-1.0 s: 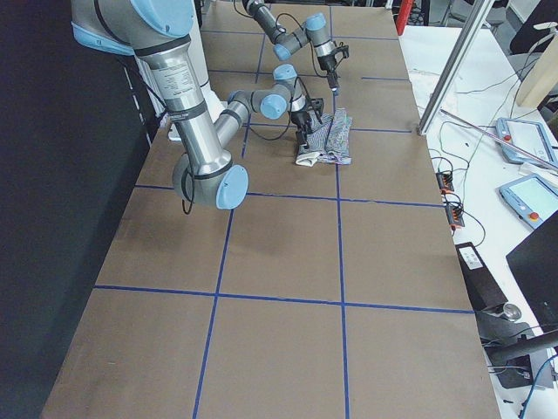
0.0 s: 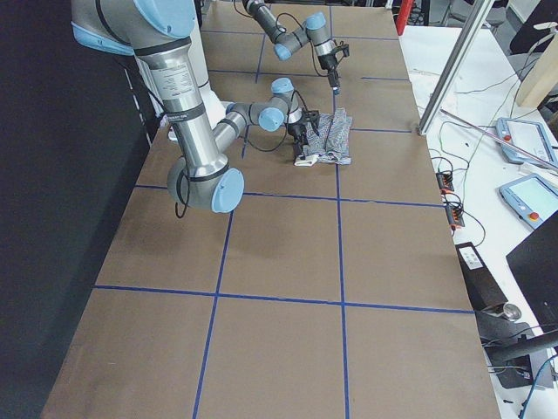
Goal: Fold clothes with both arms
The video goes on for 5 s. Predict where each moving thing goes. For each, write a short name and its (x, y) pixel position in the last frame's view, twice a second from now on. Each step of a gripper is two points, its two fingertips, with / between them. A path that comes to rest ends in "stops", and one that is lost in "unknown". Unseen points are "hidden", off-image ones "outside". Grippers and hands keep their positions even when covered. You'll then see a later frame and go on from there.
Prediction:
robot's left gripper: (339, 89)/(338, 95) (339, 89)/(337, 95) (339, 88)/(337, 95) (336, 82)/(334, 89) (334, 42)/(329, 52) (336, 8)/(328, 19) outside/(320, 7) outside stops
robot's right gripper: (306, 145)/(304, 159) (307, 147)/(305, 160) (308, 140)/(306, 154) (315, 132)/(314, 147) (335, 162)/(341, 180) (319, 235)/(329, 259) (281, 283)/(284, 313) stops

